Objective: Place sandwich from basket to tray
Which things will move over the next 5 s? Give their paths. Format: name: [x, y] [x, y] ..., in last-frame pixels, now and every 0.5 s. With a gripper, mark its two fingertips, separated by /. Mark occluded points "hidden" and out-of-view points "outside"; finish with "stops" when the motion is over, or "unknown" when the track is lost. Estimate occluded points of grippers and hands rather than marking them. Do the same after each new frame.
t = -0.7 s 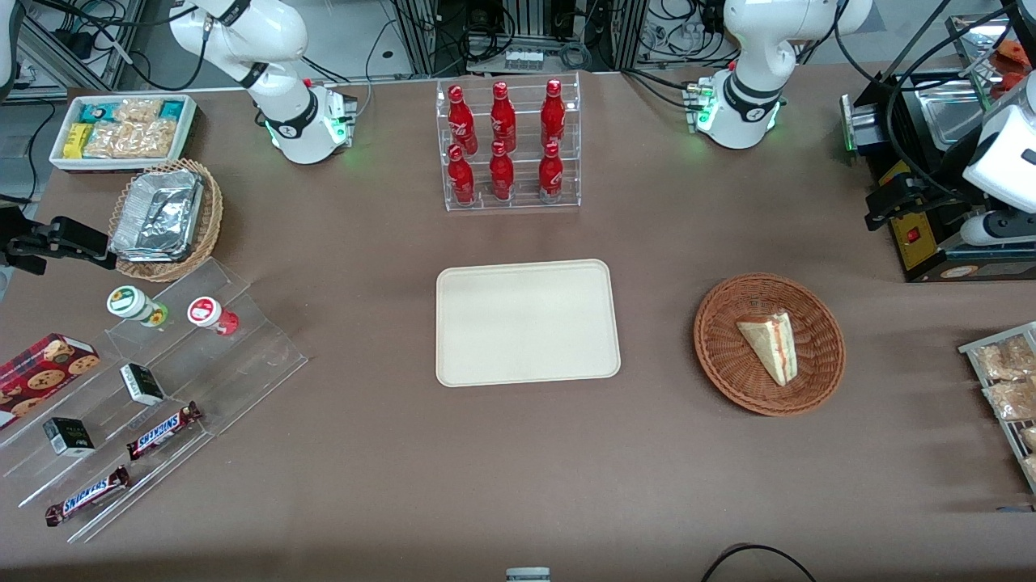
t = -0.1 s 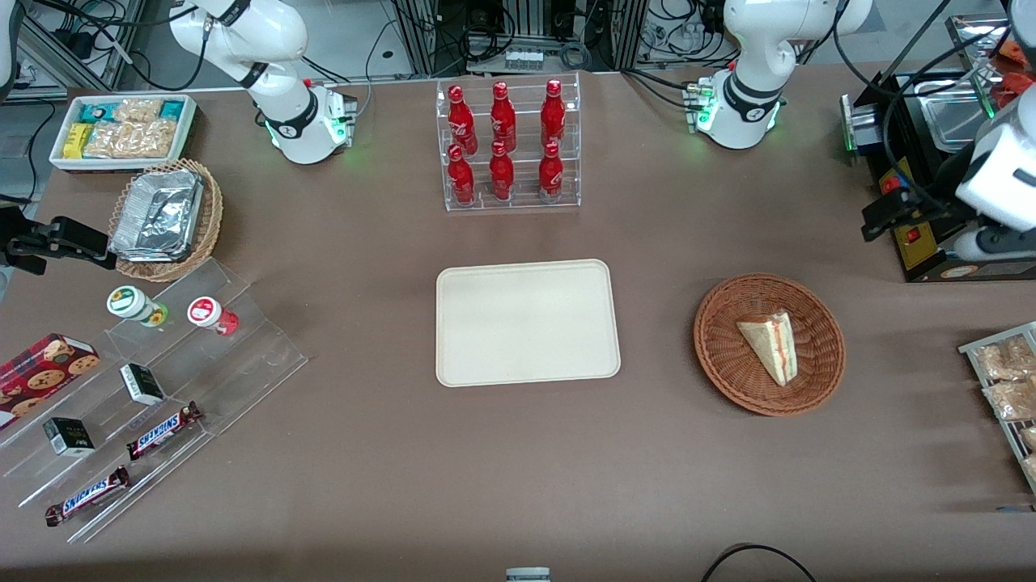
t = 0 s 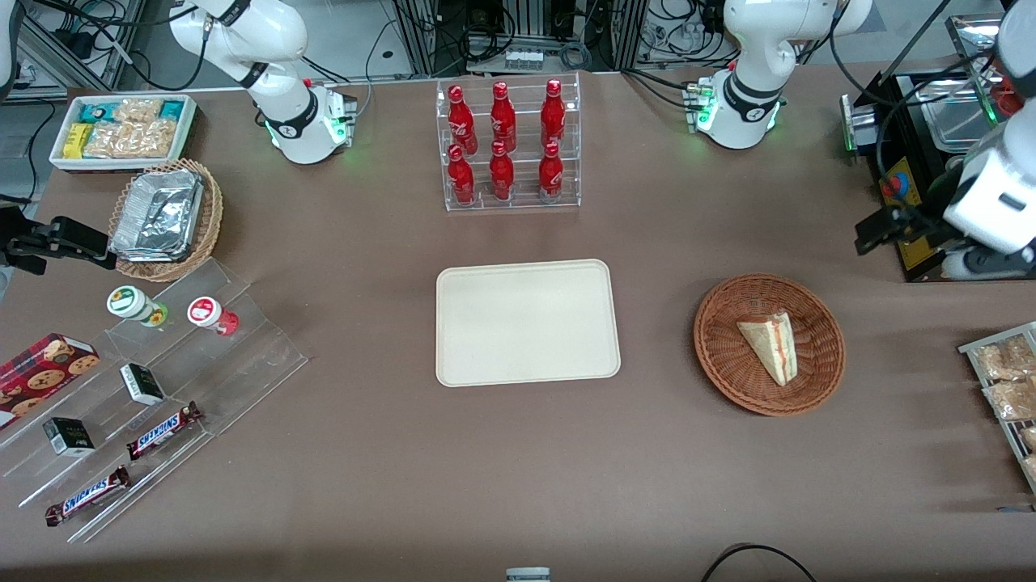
triangular sandwich: [771, 346] [771, 346] [771, 346] [771, 346] [771, 346] [771, 346] [771, 346] [774, 346] [773, 342] [702, 336] [623, 327]
gripper: [862, 248]/[927, 241] [823, 301]/[880, 289] [787, 332]/[834, 314] [766, 338]/[806, 320] [761, 337]/[800, 320] [757, 341]/[795, 324] [762, 338]/[785, 328] [771, 336]/[778, 333] [780, 327]/[787, 324] [708, 309]/[716, 307] [617, 295]/[625, 294]

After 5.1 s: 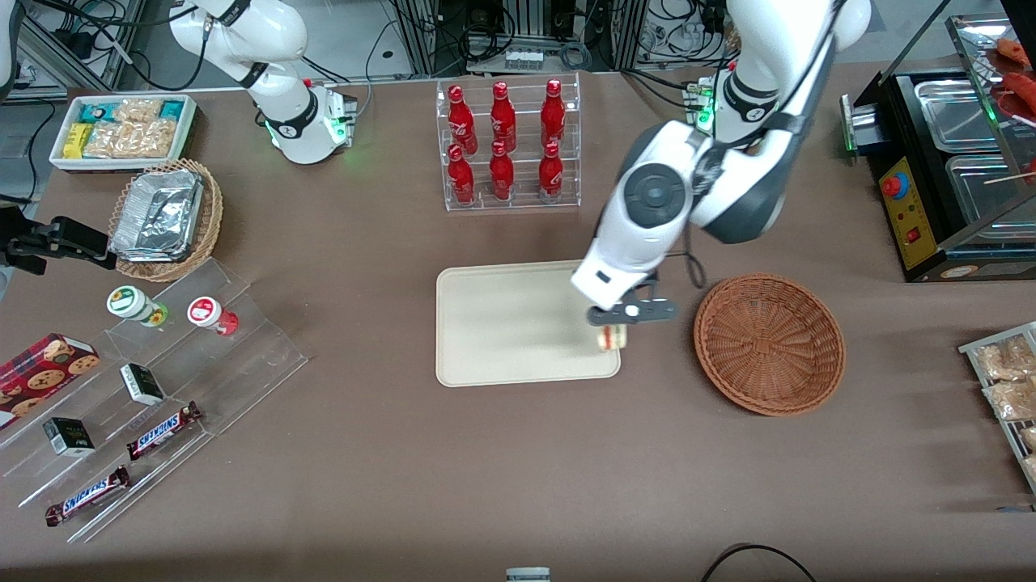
triangular sandwich: [610, 325] [545, 323] [531, 323] stops
gripper: [603, 293]/[611, 292] [542, 295]/[550, 294] [529, 301]/[536, 301] [531, 303]/[538, 302] [515, 301]/[546, 300] [536, 302]/[585, 296] [633, 304]/[687, 290] [738, 279]/[797, 270] [811, 237]/[874, 232] [853, 226]/[918, 222] [868, 233]/[934, 228]

